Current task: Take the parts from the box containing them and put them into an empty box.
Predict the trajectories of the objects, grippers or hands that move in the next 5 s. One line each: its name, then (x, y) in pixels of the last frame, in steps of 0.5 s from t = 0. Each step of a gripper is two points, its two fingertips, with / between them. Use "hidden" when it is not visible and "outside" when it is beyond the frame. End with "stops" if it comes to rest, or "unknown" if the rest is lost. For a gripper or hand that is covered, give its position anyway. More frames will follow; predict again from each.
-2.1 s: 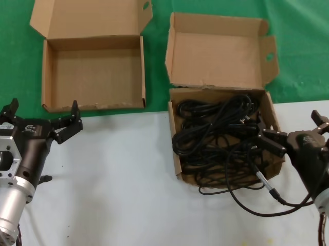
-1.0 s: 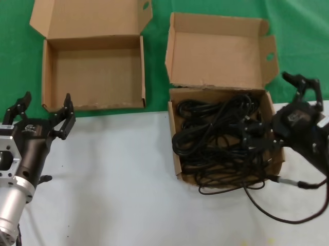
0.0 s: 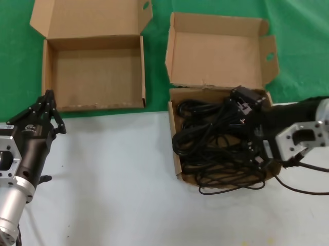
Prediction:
bundled black power cord: (215, 125) (215, 125) (215, 125) (211, 121) (185, 90) (133, 55) (106, 53) (106, 73) stops
robot's left gripper: (46, 91)/(53, 92) (48, 91)/(51, 91) (48, 91)/(51, 91) (48, 91)/(51, 91) (48, 91)/(51, 91) (48, 91)/(51, 91) (48, 91)/(51, 91) (48, 91)/(51, 91) (47, 91)/(51, 91) (45, 92)/(53, 92) (37, 94)/(59, 94)
robot's right gripper: (237, 158)/(218, 107) (225, 146)/(207, 105) (219, 138)/(207, 114) (215, 132)/(210, 122) (196, 90)/(193, 82) (137, 55)/(134, 46) (115, 43)/(111, 31) (142, 19)/outside (190, 24)/outside (188, 38)/outside (190, 53)/outside

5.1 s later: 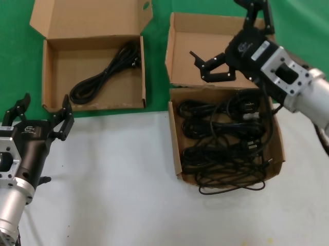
robot's left gripper: (34, 94)/(61, 95) (24, 98)/(68, 99) (16, 102)/(72, 103) stops
robot's right gripper: (192, 55)/(231, 2) (205, 69)/(253, 29) (226, 88)/(278, 63) (250, 111)/(303, 100) (254, 115)/(307, 106) stops

